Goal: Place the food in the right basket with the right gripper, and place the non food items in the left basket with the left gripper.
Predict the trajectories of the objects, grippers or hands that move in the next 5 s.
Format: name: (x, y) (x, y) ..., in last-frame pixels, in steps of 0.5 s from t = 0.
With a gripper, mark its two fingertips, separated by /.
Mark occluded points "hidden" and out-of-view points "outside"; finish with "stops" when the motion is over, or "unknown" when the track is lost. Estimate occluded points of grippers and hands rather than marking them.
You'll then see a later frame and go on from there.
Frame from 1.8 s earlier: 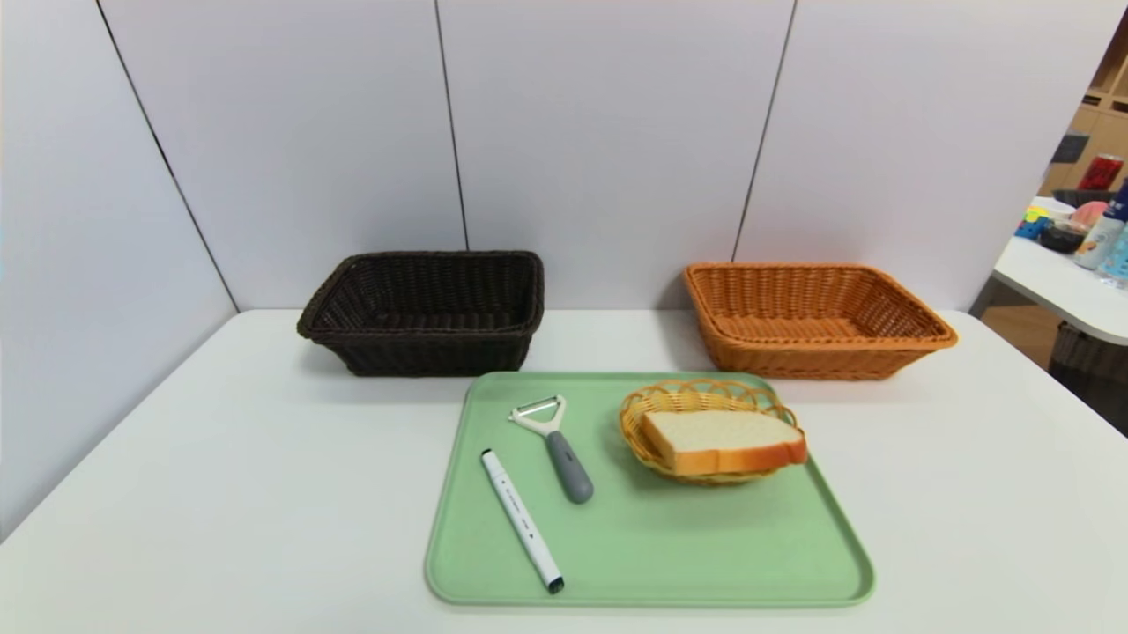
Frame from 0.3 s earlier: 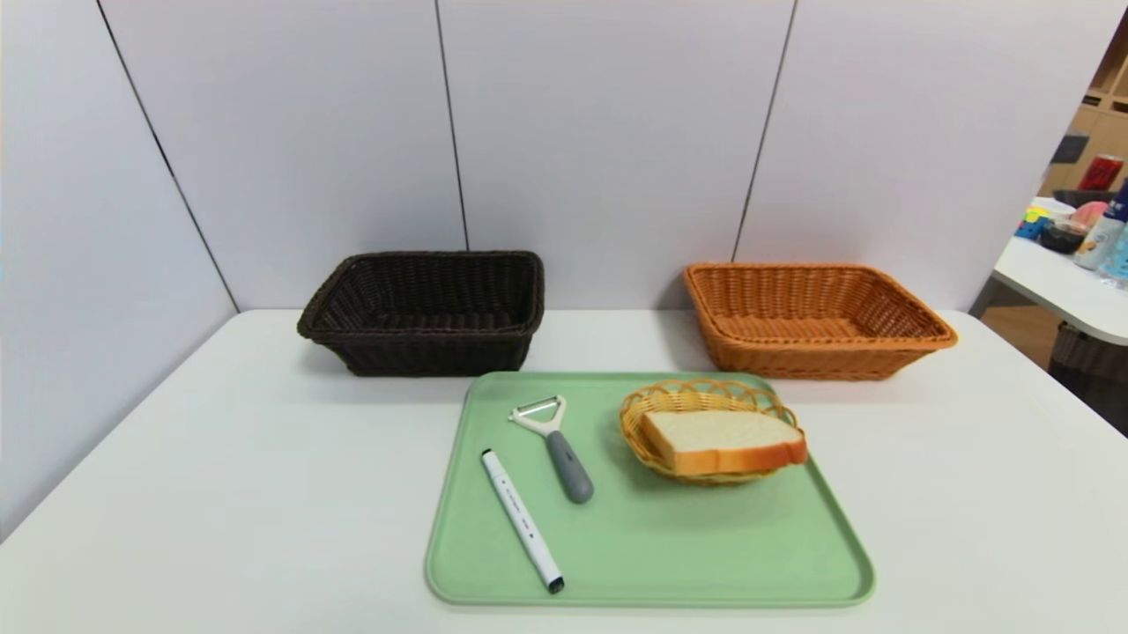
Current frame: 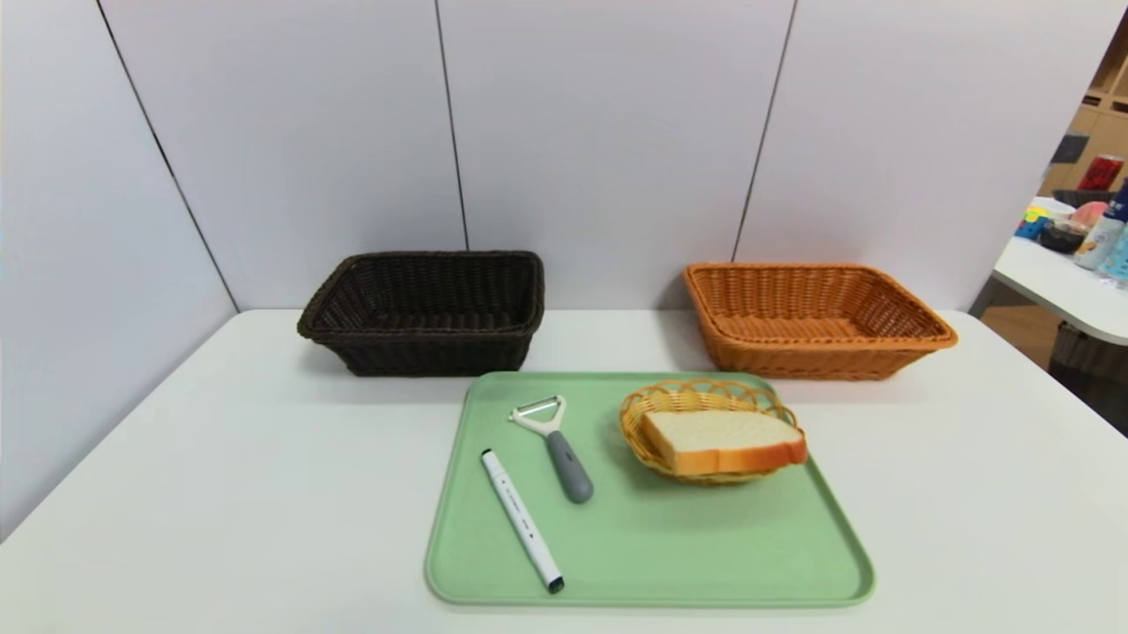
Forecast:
robot's left gripper: outside outside/(79, 492) (57, 418)/(176, 429) (138, 408)/(241, 428) (247, 398)/(340, 424) (328, 420)/(428, 436) (378, 459)/(483, 470) (421, 476)/(526, 481) (434, 493)/(537, 487) (451, 495)/(550, 484) (455, 504)/(552, 489)
robot's right gripper: outside outside (1063, 489)/outside (996, 524)/(1081, 491) (950, 504)/(1029, 474) (938, 487)/(1019, 469) (936, 495)/(1018, 480) (936, 496)/(1019, 485) stops

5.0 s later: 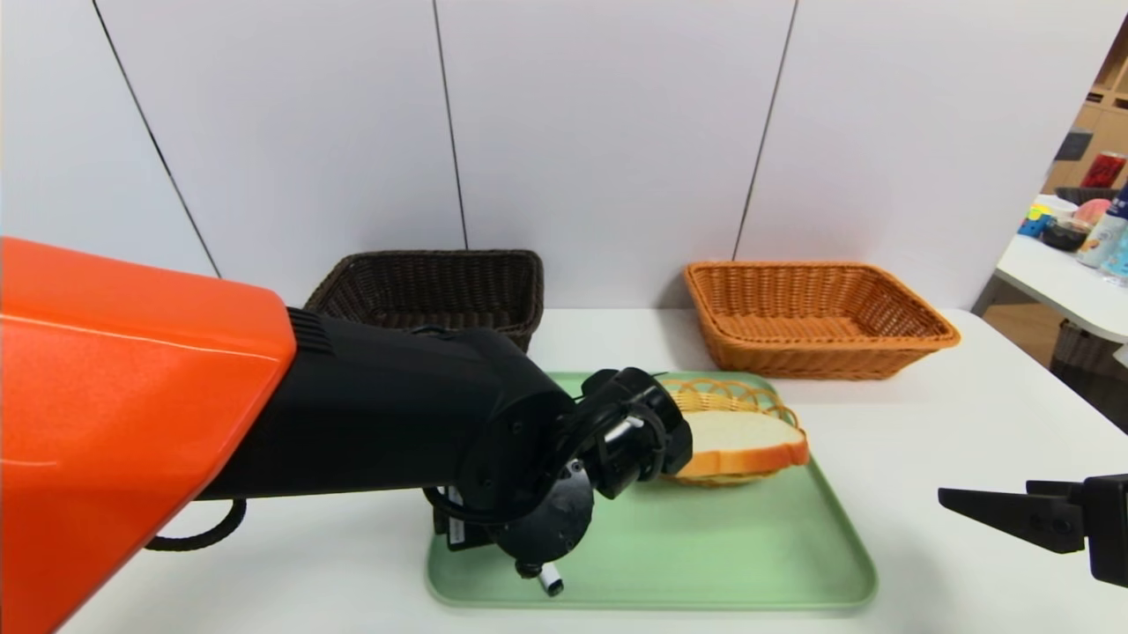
white marker pen: (522, 519) (522, 519) (522, 519) (522, 519) (522, 519) (521, 520) (520, 521) (522, 520) (517, 490) (471, 397) (420, 294)
robot's left gripper: (455, 504)/(552, 489) (457, 516)/(555, 495) (456, 519)/(553, 498) (457, 521)/(554, 499) (454, 521)/(551, 499) (467, 518)/(540, 502) (500, 511)/(508, 509) (501, 507)/(510, 506) (496, 483)/(505, 480) (465, 410)/(475, 408) (412, 303)/(422, 301)

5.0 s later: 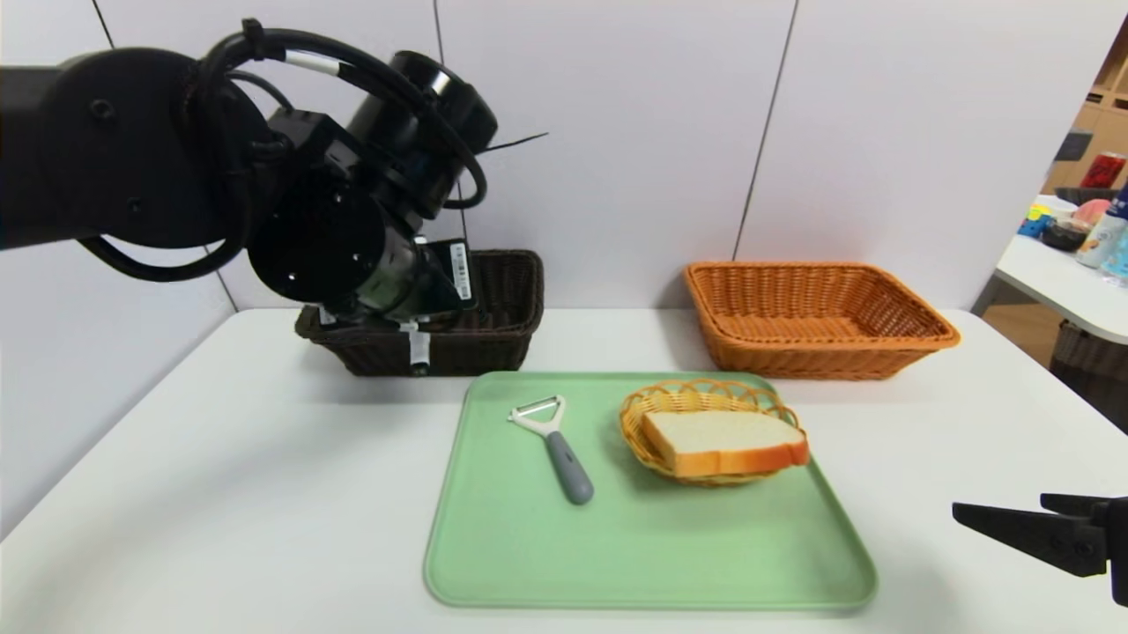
white marker pen: (420, 294) (413, 285) (407, 276) (407, 271) (426, 282) (432, 298) (435, 310) (435, 310) hidden hidden hidden
robot's left gripper: (412, 303)/(422, 301) (391, 262)/(399, 264) (402, 266)/(408, 271) (414, 275)/(416, 281) (431, 288)/(433, 293) (427, 287)/(436, 312) (416, 249)/(442, 291) (425, 274)/(470, 307) (422, 319)/(499, 342) (445, 382)/(545, 386) (458, 447)/(558, 436)
robot's right gripper: (954, 512)/(1038, 501) (959, 526)/(1043, 514) (960, 529)/(1044, 517) (957, 540)/(1041, 527) (960, 546)/(1045, 533) (964, 552)/(1049, 539) (967, 552)/(1052, 539) (970, 552)/(1055, 538) (975, 564)/(1060, 548) (987, 568)/(1072, 550) (996, 570)/(1080, 551)

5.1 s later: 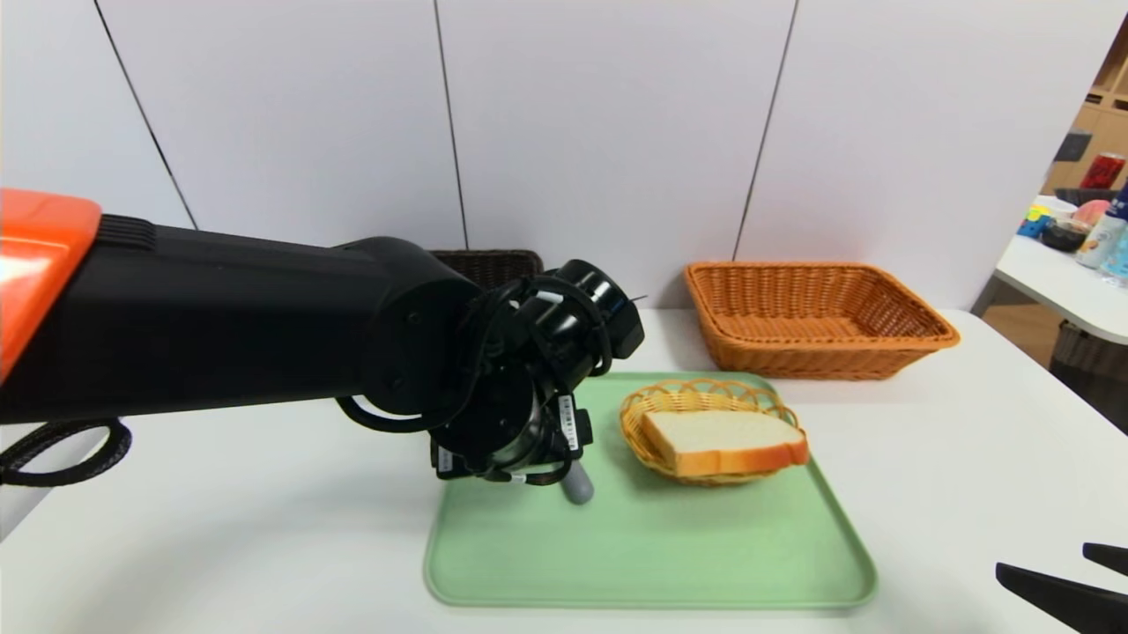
grey-handled peeler: (555, 447) (555, 447) (555, 447) (555, 447) (555, 447) (555, 447) (555, 451) (554, 444) (521, 395) (444, 307) (414, 273)
robot's left gripper: (463, 452)/(561, 439) (492, 456)/(583, 438) (506, 454)/(592, 438) (506, 460)/(591, 445) (505, 460)/(589, 446) (499, 456)/(582, 445) (524, 453)/(567, 448) (543, 449)/(554, 447) (530, 399)/(542, 397) (443, 311)/(456, 311) (407, 276)/(419, 278)
robot's right gripper: (997, 572)/(1080, 552) (1006, 581)/(1089, 560) (1008, 585)/(1092, 563) (1008, 584)/(1092, 562) (1009, 579)/(1093, 557) (1009, 578)/(1093, 556) (1011, 575)/(1095, 553) (1018, 577)/(1102, 554) (1025, 583)/(1109, 558) stops

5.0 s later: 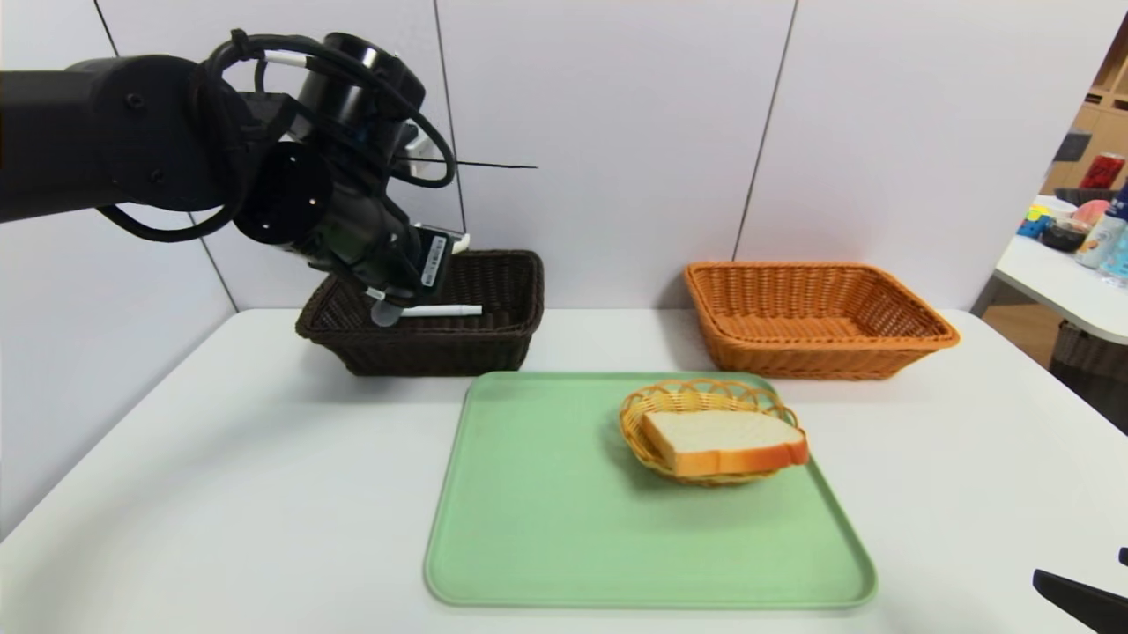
grey-handled peeler: (414, 273) (404, 266) (412, 273) (421, 280) (433, 289) (437, 296) (442, 310) stops
robot's left gripper: (407, 276)/(419, 278) (402, 270)/(412, 275) (410, 284)/(415, 291) (424, 292)/(427, 300) (433, 292)/(435, 299) (436, 300)/(439, 307) (434, 288)/(441, 303) (429, 258)/(451, 294) (419, 228)/(466, 252) (386, 246)/(456, 255) (347, 303)/(432, 310)
robot's right gripper: (1032, 579)/(1115, 557) (1025, 577)/(1108, 556) (1012, 574)/(1096, 555) (1005, 575)/(1090, 558) (1001, 577)/(1086, 561) (1000, 576)/(1086, 561) (1000, 575)/(1086, 560) (1000, 574)/(1086, 559) (999, 570)/(1084, 555) (999, 569)/(1083, 552) (997, 561)/(1081, 544)

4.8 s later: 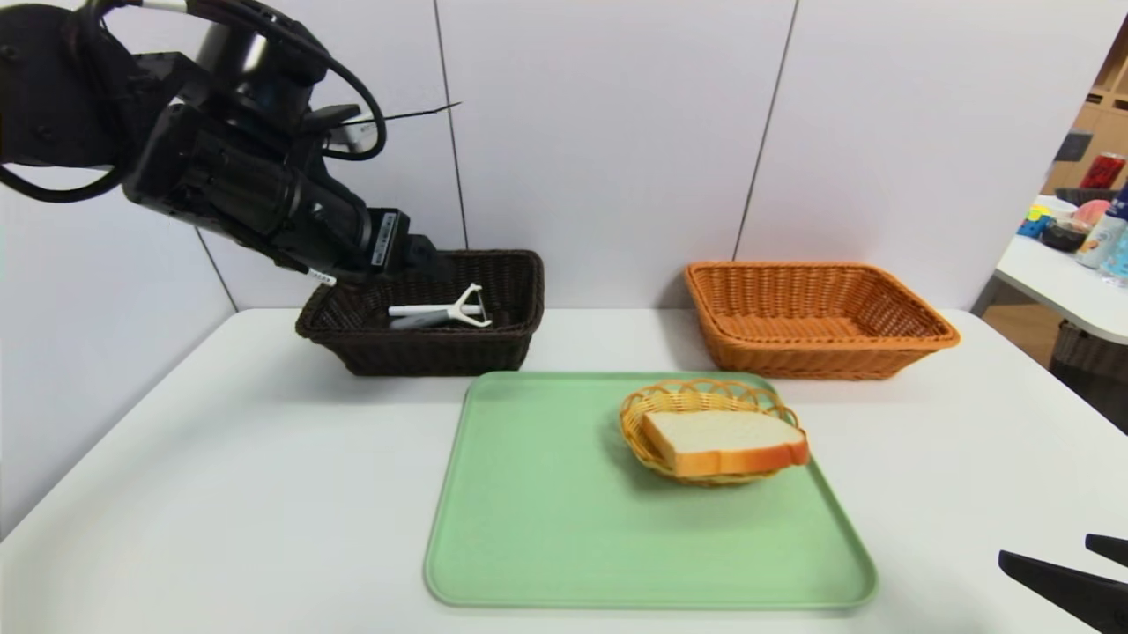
robot's left gripper: (363, 274)/(444, 280) (324, 357)/(414, 368) (332, 418)/(417, 444) (367, 417)/(443, 464) (368, 419)/(445, 465) (376, 404)/(453, 450) (392, 391)/(467, 436) (398, 395)/(473, 438) (409, 391)/(483, 432) (413, 395)/(486, 435) (419, 392)/(492, 432)
robot's right gripper: (997, 560)/(1081, 544) (997, 565)/(1079, 546) (994, 570)/(1073, 544) (956, 533)/(1026, 499) (915, 494)/(983, 464) (856, 503)/(913, 431) (828, 510)/(865, 404) (769, 497)/(803, 379) (745, 530)/(771, 413) (724, 512)/(753, 406) (720, 492)/(753, 393)

